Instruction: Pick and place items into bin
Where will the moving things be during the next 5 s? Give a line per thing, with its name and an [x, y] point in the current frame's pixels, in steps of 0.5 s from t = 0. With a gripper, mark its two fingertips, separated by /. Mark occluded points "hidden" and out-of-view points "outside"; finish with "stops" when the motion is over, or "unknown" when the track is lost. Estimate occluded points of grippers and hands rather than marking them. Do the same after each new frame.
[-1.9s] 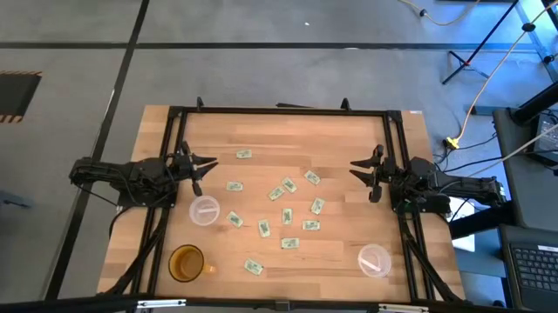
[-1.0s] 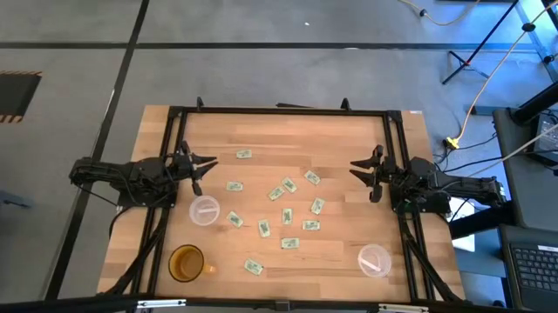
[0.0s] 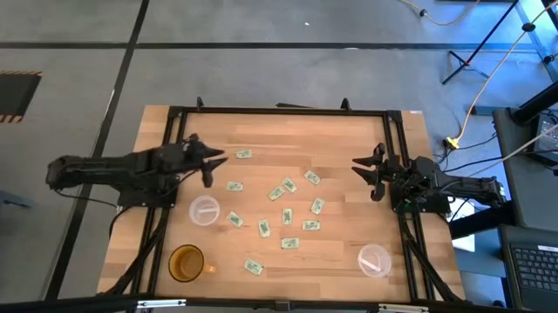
robot's left gripper: [226, 153]/[228, 158] [241, 151]/[242, 156] [247, 152]/[248, 157] [246, 155]/[247, 157] [244, 157]/[244, 157] [242, 168]/[242, 168] [219, 196]/[219, 196] [211, 208]/[211, 208] [208, 210]/[208, 210] [214, 200]/[215, 204] [233, 178]/[234, 183]

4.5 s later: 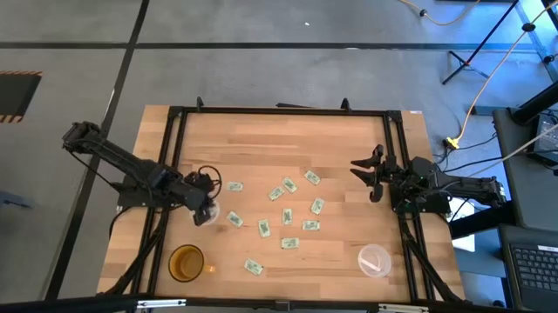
robot's left gripper: [214, 200]/[215, 204] [233, 178]/[234, 183] [237, 181]/[237, 186] [234, 186]/[235, 188] [235, 187]/[235, 187] [240, 190]/[240, 190] [223, 203]/[223, 203] [207, 211]/[207, 211] [204, 209]/[204, 209] [205, 210]/[205, 210] [211, 209]/[213, 213]

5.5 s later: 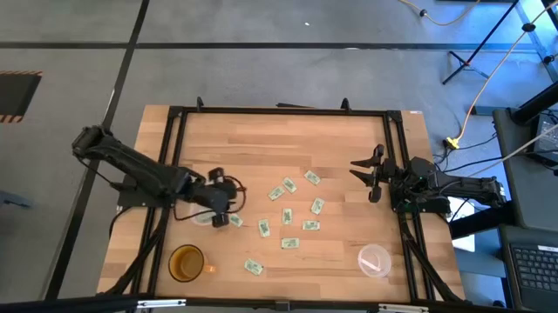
green sachet 3: [235, 219] [235, 219] [235, 219] [235, 220] [231, 213] [217, 210] [208, 211] hidden hidden [207, 213] [207, 213]
robot's left gripper: [235, 197]/[236, 203] [238, 213]/[237, 218] [235, 216]/[234, 221] [235, 218]/[234, 219] [237, 215]/[237, 216] [207, 207]/[208, 207] [202, 208]/[202, 209] [205, 207]/[206, 210] [234, 195]/[234, 199] [234, 177]/[234, 181] [233, 172]/[233, 176]
robot's right gripper: [349, 171]/[350, 163] [349, 171]/[350, 163] [349, 171]/[350, 163] [349, 171]/[350, 163] [349, 171]/[350, 163] [349, 171]/[350, 163] [349, 171]/[350, 163] [349, 171]/[350, 163] [352, 167]/[353, 160] [354, 165]/[355, 157] [334, 171]/[335, 163]

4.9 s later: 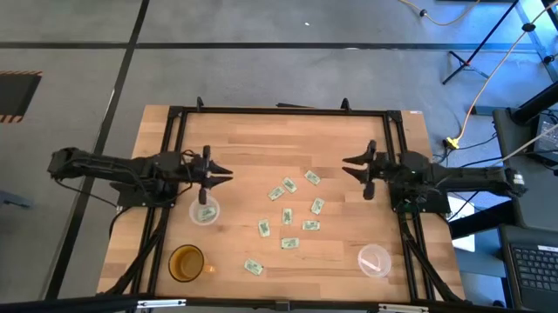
green sachet 4: [311, 225] [311, 225] [311, 225] [311, 225] [310, 226] [310, 224] [312, 223] [331, 237] [357, 254] [370, 261] [370, 261]
robot's right gripper: [340, 168]/[341, 161] [318, 187]/[319, 180] [312, 208]/[312, 201] [315, 225]/[315, 217] [315, 224]/[316, 217] [316, 222]/[316, 221] [316, 221]/[316, 221] [337, 230]/[337, 230] [362, 259]/[362, 259] [378, 261]/[378, 261] [376, 264]/[377, 263]

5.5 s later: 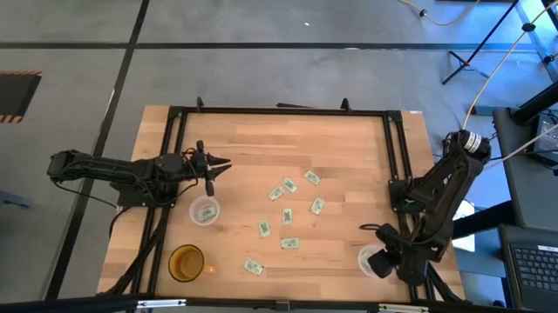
robot's right gripper: [379, 262]/[382, 260] [365, 227]/[368, 224] [334, 209]/[336, 206] [321, 209]/[322, 205] stops

